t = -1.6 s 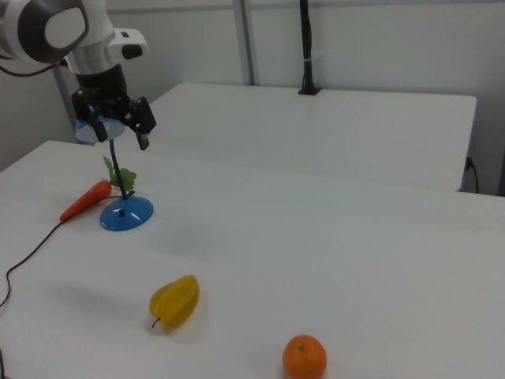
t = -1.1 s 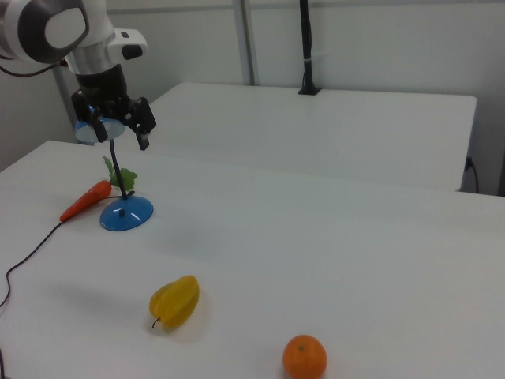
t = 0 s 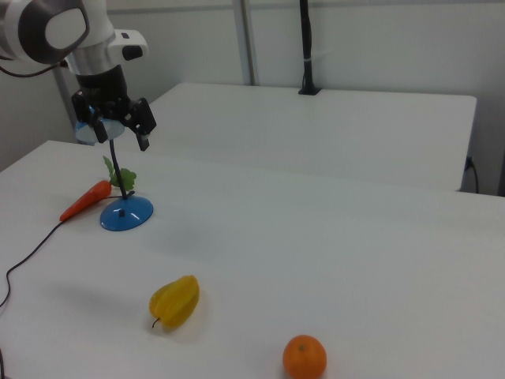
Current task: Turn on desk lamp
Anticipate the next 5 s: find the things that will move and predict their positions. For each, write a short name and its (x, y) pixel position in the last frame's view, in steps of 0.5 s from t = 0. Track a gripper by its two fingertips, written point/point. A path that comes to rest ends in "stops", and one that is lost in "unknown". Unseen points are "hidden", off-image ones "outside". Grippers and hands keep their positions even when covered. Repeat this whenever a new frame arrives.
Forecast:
gripper: (144, 148)/(107, 141) (139, 151)/(115, 147) (129, 153)/(128, 153) (125, 154)/(124, 154) (118, 160)/(117, 160) (116, 166)/(115, 166) (121, 174)/(121, 174) (127, 182)/(127, 182) (132, 192)/(131, 192) (125, 198)/(124, 198) (123, 204)/(123, 204)

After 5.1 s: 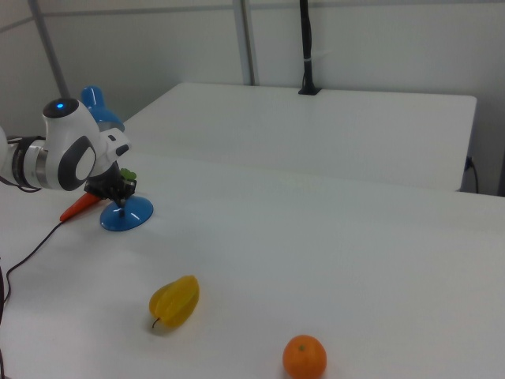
gripper: (123, 205)/(123, 205) (125, 208)/(124, 208) (126, 209)/(126, 209) (126, 209)/(126, 209) (126, 209)/(126, 209) (127, 208)/(126, 208) (123, 207)/(123, 207) (127, 200)/(119, 200) (130, 186)/(94, 186) (108, 176)/(75, 170) (125, 165)/(91, 157)

